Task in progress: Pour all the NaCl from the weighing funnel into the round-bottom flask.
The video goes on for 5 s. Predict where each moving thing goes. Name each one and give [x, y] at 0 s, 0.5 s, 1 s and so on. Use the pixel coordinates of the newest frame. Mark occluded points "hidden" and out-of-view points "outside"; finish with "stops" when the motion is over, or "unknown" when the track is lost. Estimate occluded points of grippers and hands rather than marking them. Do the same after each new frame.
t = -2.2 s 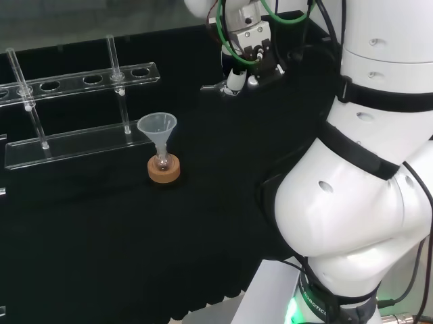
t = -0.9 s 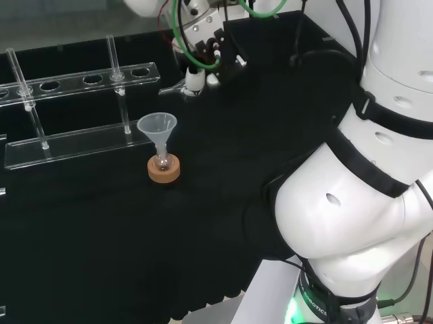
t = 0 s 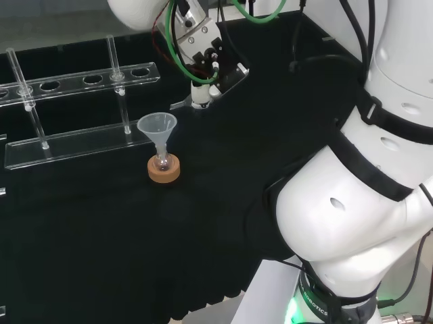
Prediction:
clear glass weighing funnel: [191, 101] [193, 104] [187, 104] [185, 104] [185, 104] [183, 106] [180, 107] [179, 107] [179, 106] stops
robot's hand: [208, 108] [212, 111] [206, 110] [201, 107] [206, 109] [200, 111] [199, 110] [197, 109] [196, 109] [194, 108] [191, 107]

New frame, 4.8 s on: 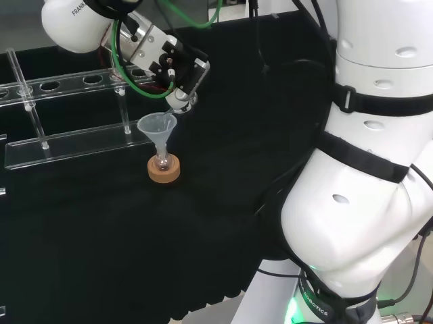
clear glass weighing funnel: [177, 105] [174, 105] [174, 105] [174, 105] [174, 105] [173, 105] [173, 104] [172, 104] [171, 104] stops
white NaCl powder: hidden [159, 120] [163, 165] stops
robot's hand: [194, 107] [188, 105] [189, 104] [190, 103] [191, 102] [190, 100] [187, 100] [187, 99] [186, 97] stops

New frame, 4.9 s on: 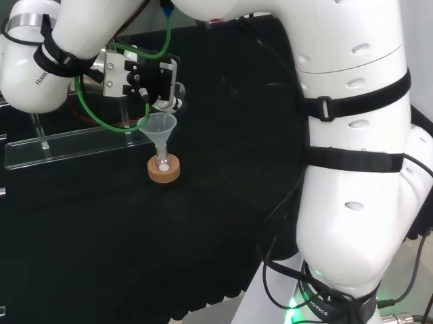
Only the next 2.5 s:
clear glass weighing funnel: [168, 104] [168, 103] [168, 102] [170, 98] [170, 94] [171, 90]
robot's hand: [183, 96] [182, 94] [184, 94] [187, 93] [188, 94] [191, 92]

